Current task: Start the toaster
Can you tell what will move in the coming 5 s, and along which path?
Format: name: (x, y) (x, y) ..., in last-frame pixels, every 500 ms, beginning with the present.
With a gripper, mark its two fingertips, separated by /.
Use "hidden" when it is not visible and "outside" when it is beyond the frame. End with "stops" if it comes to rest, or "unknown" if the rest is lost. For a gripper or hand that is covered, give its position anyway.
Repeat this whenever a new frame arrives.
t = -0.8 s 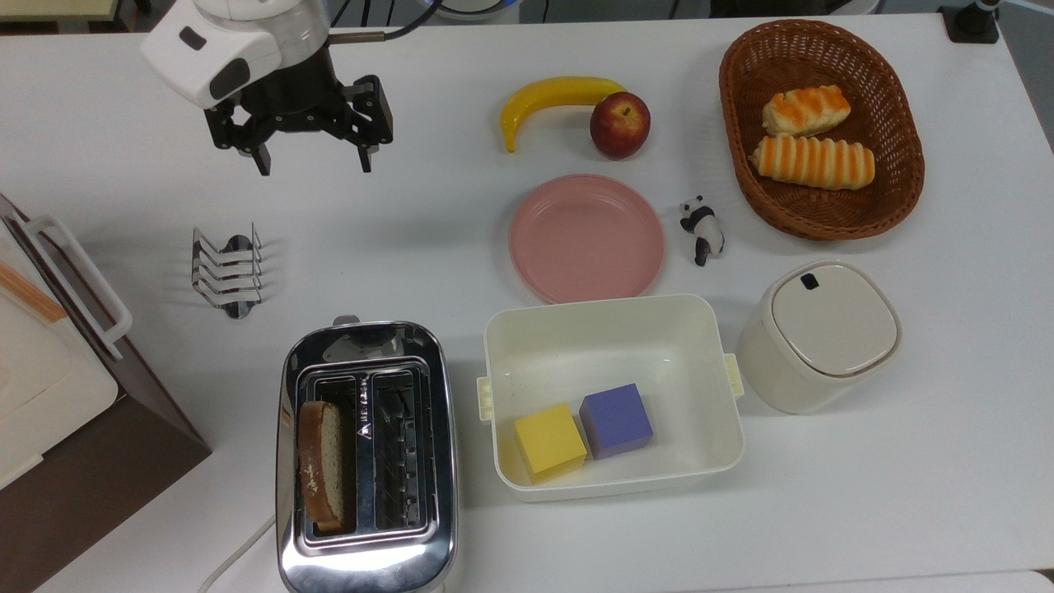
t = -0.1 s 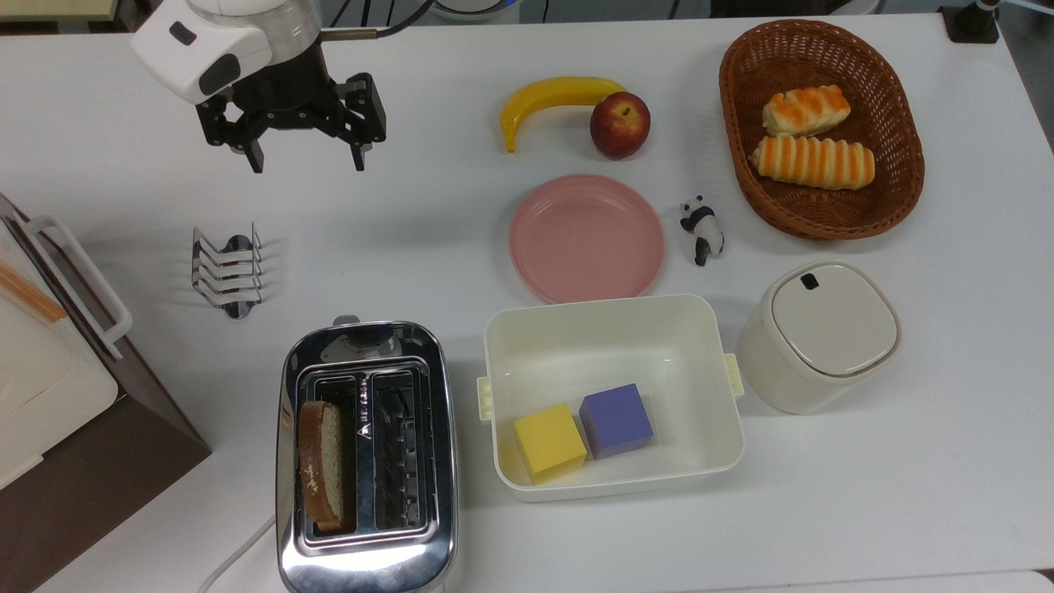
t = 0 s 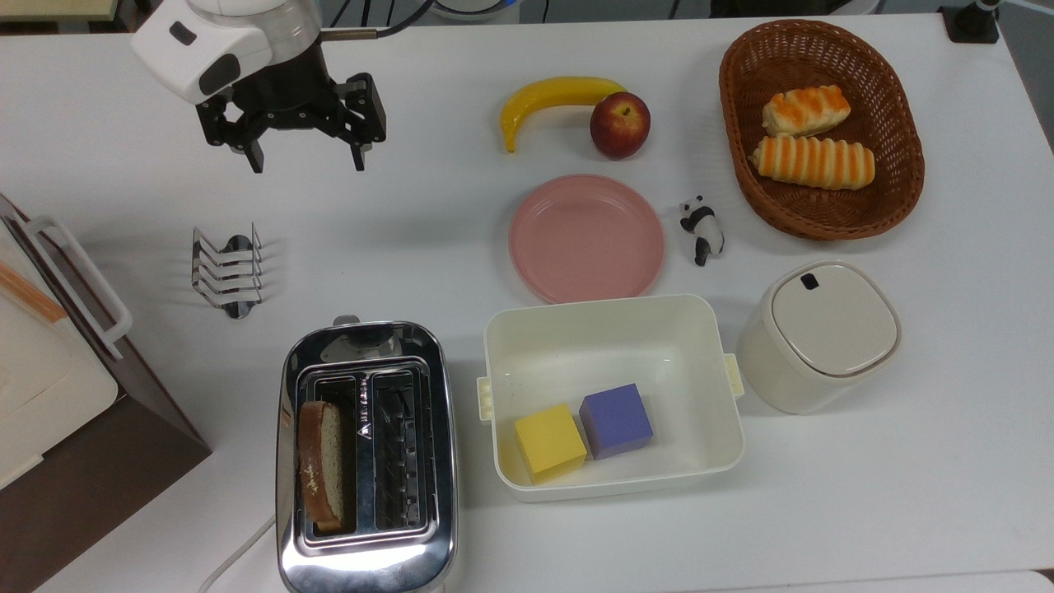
gripper: (264, 167)/(356, 164) (260, 172)/(354, 170) (262, 216)/(360, 212) (271, 272)/(365, 268) (305, 281)/(343, 279) (320, 276)/(321, 276) (332, 288)/(333, 288) (343, 301)/(343, 301) (345, 311)/(346, 311) (344, 319)/(345, 319) (347, 324)/(348, 324)

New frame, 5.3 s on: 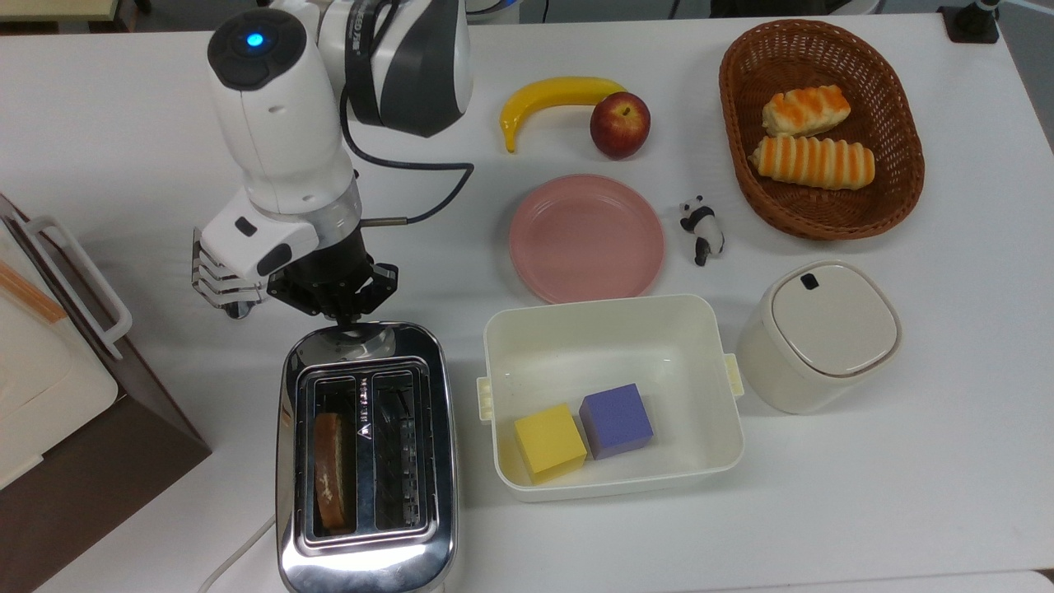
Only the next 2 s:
gripper: (350, 331)/(351, 331) (354, 338)/(355, 338) (352, 339)/(352, 339) (329, 323)/(332, 322) (285, 260)/(330, 260)

